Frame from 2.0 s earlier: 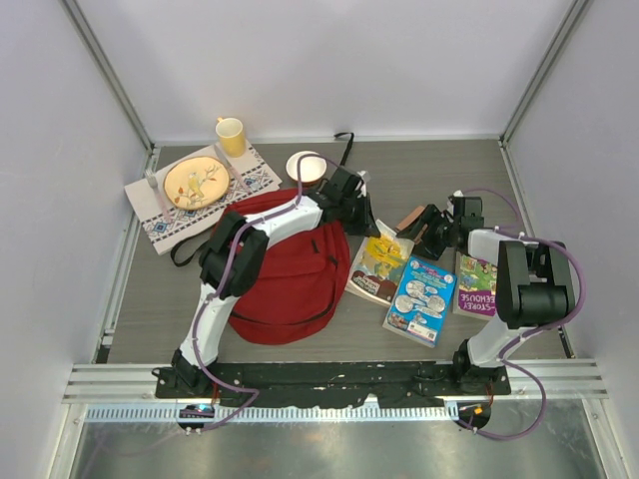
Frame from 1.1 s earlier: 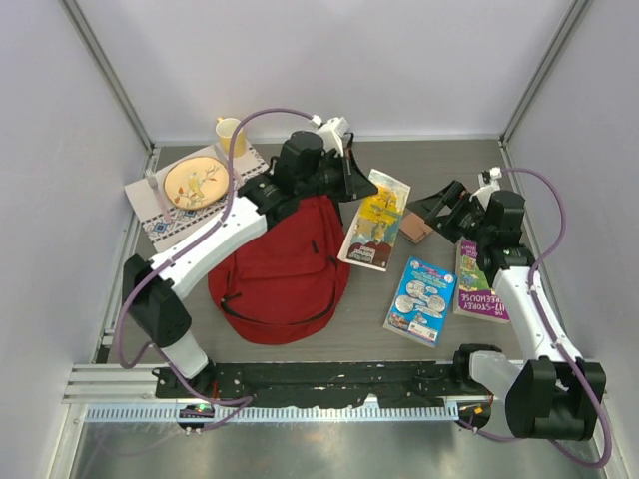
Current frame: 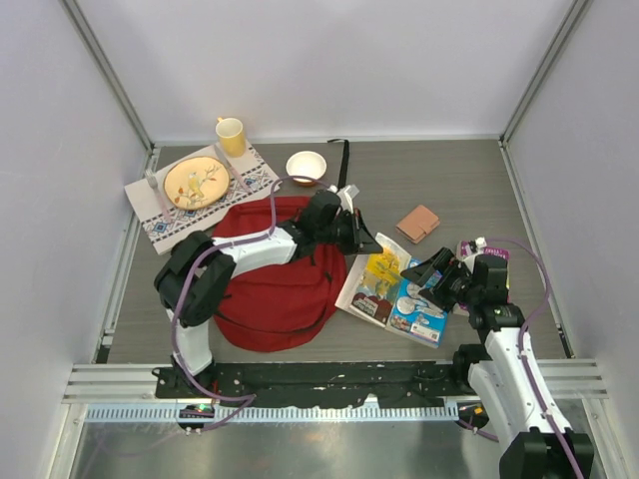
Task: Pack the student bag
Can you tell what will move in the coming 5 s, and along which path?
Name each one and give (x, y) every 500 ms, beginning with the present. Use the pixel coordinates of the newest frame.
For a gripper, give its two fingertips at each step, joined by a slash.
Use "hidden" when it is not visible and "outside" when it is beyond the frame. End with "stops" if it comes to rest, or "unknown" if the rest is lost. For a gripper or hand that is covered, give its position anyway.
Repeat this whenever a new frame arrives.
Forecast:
yellow and brown paperback book: (375, 280) (381, 266) (394, 268) (396, 281) (394, 290) (393, 291) (392, 283) (390, 264) (391, 231) (393, 223) (388, 225)
robot's left gripper: (381, 251)/(381, 251) (387, 235)/(388, 235) (399, 235)/(399, 235) (399, 254)/(399, 254) (391, 261)/(393, 260) (385, 266)/(389, 266) (384, 267)/(391, 265) (353, 230)/(379, 228) (358, 224)/(377, 219) (374, 215)/(381, 210) (378, 214)/(378, 214)
robot's right gripper: (402, 273)/(418, 292) (402, 270)/(417, 288) (418, 250)/(436, 267) (415, 270)/(433, 290) (406, 279)/(421, 297) (403, 276)/(415, 292) (406, 285)/(409, 289) (403, 253)/(406, 256) (402, 221)/(402, 222) (408, 212)/(404, 214) (406, 216)/(402, 217)

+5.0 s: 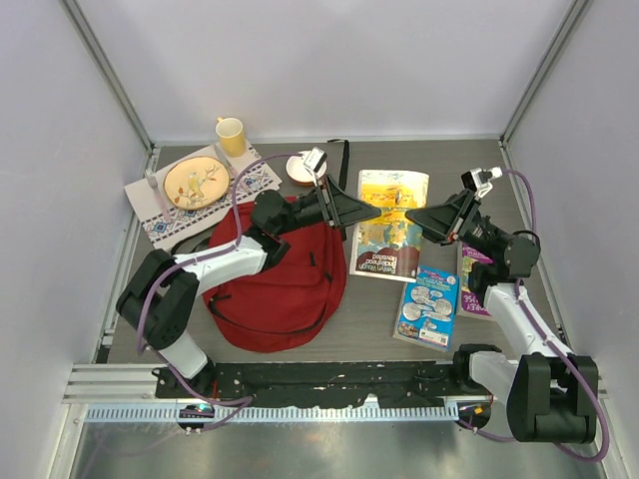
yellow and brown paperback book: (389, 225) (361, 231) (315, 227) (303, 225) (301, 222) (299, 218) (296, 213) (303, 218) (336, 228) (373, 232) (389, 238)
robot's left gripper: (379, 214)/(379, 213) (350, 219)/(353, 218) (296, 215)/(301, 213) (298, 218)/(302, 215) (291, 213)/(294, 211) (290, 213)/(293, 210) (284, 211)/(285, 208) (277, 226)/(286, 214) (255, 240)/(285, 232) (275, 291)/(307, 301) (292, 315)/(312, 327)
robot's right gripper: (406, 215)/(402, 217) (399, 201)/(404, 209) (389, 236)/(400, 247) (349, 240)/(356, 250) (334, 244)/(337, 259) (323, 236)/(322, 251) (322, 229)/(321, 235) (318, 229)/(318, 232) (350, 239)/(355, 242) (392, 243)/(398, 246) (398, 248)/(404, 251)

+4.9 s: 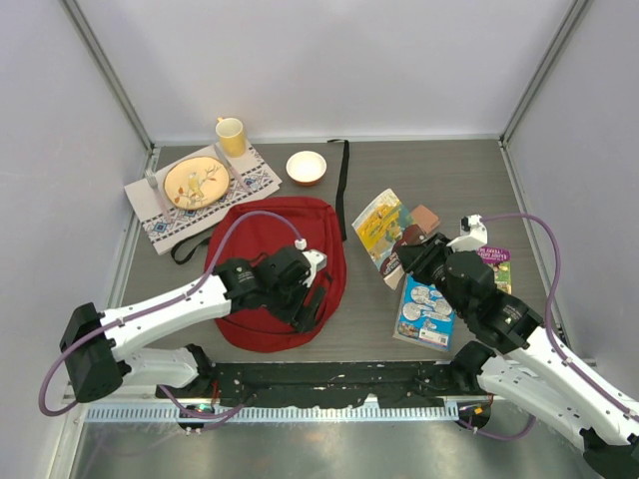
yellow and brown paperback book: (389, 237) (389, 238) (389, 238) (394, 242) (415, 241) (425, 242) (406, 250) (379, 258) (359, 262) (358, 282) (358, 286)
red backpack: (279, 273) (279, 273) (279, 273) (282, 275) (299, 277) (311, 277) (312, 275) (311, 274) stops
robot's left gripper: (291, 315)/(313, 327) (294, 322)/(308, 331) (299, 329)/(302, 331) (306, 325)/(306, 325) (356, 299)/(356, 299) (357, 258)/(357, 258) (345, 243)/(345, 243) (341, 240)/(341, 240) (325, 238)/(325, 238) (334, 234)/(334, 234) (339, 234)/(339, 234)
robot's right gripper: (398, 248)/(404, 251) (397, 248)/(404, 251) (397, 249)/(403, 251) (399, 252)/(406, 255) (420, 251)/(427, 254) (434, 252)/(442, 255) (413, 264)/(419, 266) (386, 276)/(391, 276) (367, 277)/(371, 276) (372, 298)/(378, 299) (370, 292)/(375, 294)

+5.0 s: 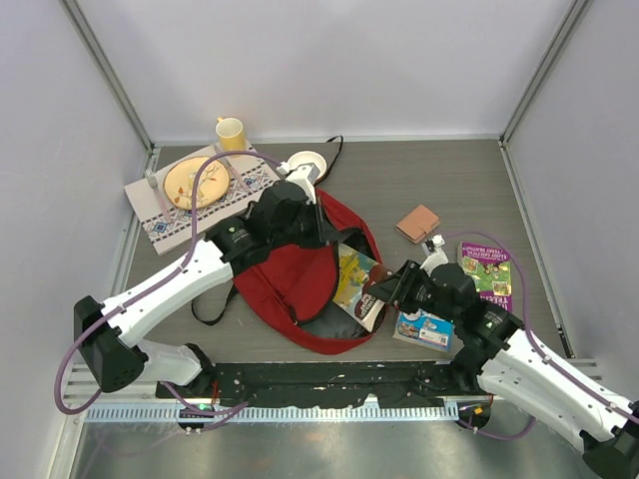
yellow and brown paperback book: (357, 285) (336, 268) (336, 272) (336, 277) (332, 275) (324, 264) hidden hidden hidden hidden hidden
robot's left gripper: (339, 234)/(339, 234) (335, 230)/(335, 230) (334, 231)/(334, 231) (338, 235)/(338, 235) (343, 234)/(343, 234) (342, 231)/(342, 231) (342, 231)/(342, 231) (347, 234)/(347, 234) (347, 236)/(347, 236) (331, 231)/(331, 231) (320, 234)/(347, 239)
robot's right gripper: (367, 290)/(372, 293) (349, 272)/(352, 276) (358, 281)/(364, 286) (350, 284)/(357, 294) (350, 284)/(353, 288) (333, 267)/(335, 271) (321, 265)/(323, 269) (302, 258)/(305, 261) (307, 260)/(321, 269) (331, 259)/(353, 267) (401, 260)/(428, 278)

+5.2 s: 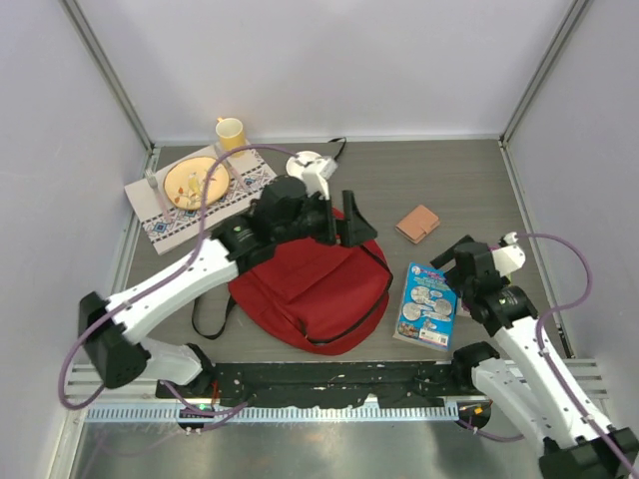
blue book: (425, 306) (425, 306) (425, 306) (425, 306) (421, 305) (421, 301) (421, 297) (422, 291) (413, 255) stops
robot's left gripper: (349, 229)/(376, 234) (406, 261)/(433, 265) (404, 275)/(430, 275) (399, 288)/(423, 287) (401, 290)/(421, 289) (405, 286)/(414, 285) (418, 282)/(420, 282) (421, 273)/(422, 273) (401, 237)/(402, 237) (397, 236)/(398, 236) (387, 233)/(400, 234)
robot's right gripper: (438, 259)/(461, 286) (441, 273)/(461, 302) (445, 281)/(464, 311) (440, 290)/(459, 319) (432, 295)/(445, 318) (433, 296)/(444, 316) (432, 296)/(444, 315) (432, 270)/(449, 296) (431, 239)/(448, 260) (413, 232)/(423, 245) (417, 232)/(420, 235)

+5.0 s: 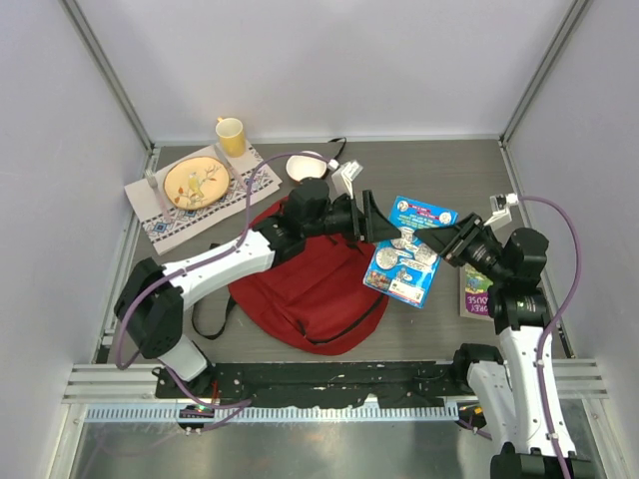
blue book: (410, 251) (403, 237) (372, 234) (341, 232) (313, 228) (322, 223) (331, 219) (333, 219) (378, 220) (437, 218) (454, 222)
robot's left gripper: (385, 233)/(400, 234) (366, 220)/(387, 223) (380, 217)/(389, 219) (364, 224)/(368, 224) (293, 214)/(297, 211) (301, 212)/(305, 209) (313, 208)/(315, 205) (311, 208)/(312, 205) (302, 223)/(324, 213) (343, 267)/(375, 278) (351, 287)/(363, 292)
robot's right gripper: (417, 231)/(420, 234) (410, 216)/(410, 218) (399, 223)/(398, 224) (400, 212)/(409, 220) (384, 245)/(394, 257) (360, 248)/(366, 260) (343, 245)/(347, 256) (343, 246)/(344, 249) (375, 245)/(379, 248) (431, 241)/(437, 245) (441, 250)/(447, 254)

